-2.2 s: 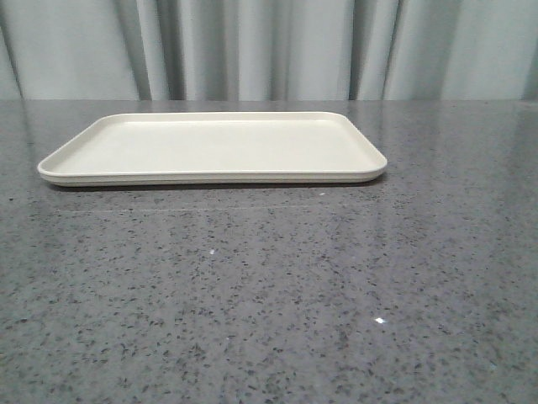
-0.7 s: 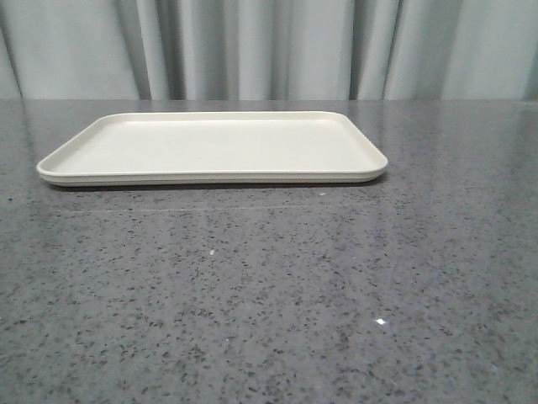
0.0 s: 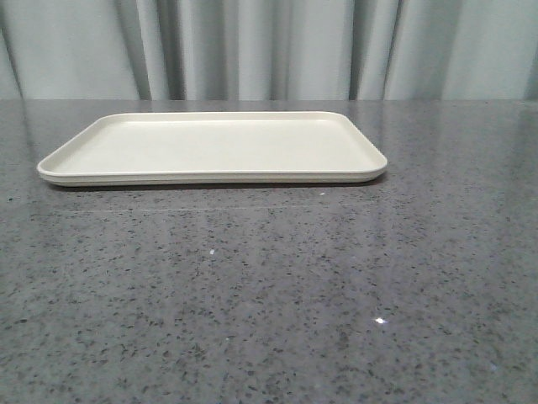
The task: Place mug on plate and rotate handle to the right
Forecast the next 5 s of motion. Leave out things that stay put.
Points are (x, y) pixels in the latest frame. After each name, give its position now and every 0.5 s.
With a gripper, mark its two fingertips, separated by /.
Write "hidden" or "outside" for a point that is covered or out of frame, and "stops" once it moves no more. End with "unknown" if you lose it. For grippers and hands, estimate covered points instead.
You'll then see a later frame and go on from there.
white smiley mug with black handle: hidden hidden hidden hidden hidden hidden hidden hidden hidden (53, 45) (154, 58)

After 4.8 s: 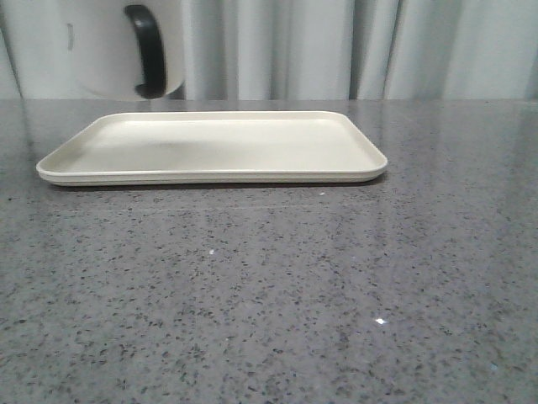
white smiley mug with black handle: (124, 42) (198, 81) (203, 102) (205, 113) stops
left gripper: outside (157, 32)/(147, 37) (164, 55)/(154, 60) (178, 58)/(145, 76) outside outside outside outside outside outside outside

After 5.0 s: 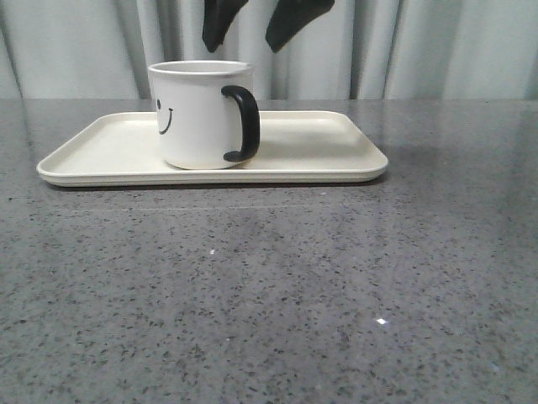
white smiley mug with black handle: (204, 114) (204, 114) (214, 107) (208, 58) (220, 61) (231, 69) (229, 88) (228, 107) (226, 112) stops
right gripper: (210, 51)/(274, 51) (220, 88)/(272, 90) (238, 80)/(251, 78) (210, 19)/(224, 17) (217, 28)/(227, 24) (227, 35)/(236, 33) (225, 55)/(234, 53) (225, 76)/(233, 74) (224, 82)/(232, 80) (222, 85)/(235, 82) (220, 16)/(240, 11)

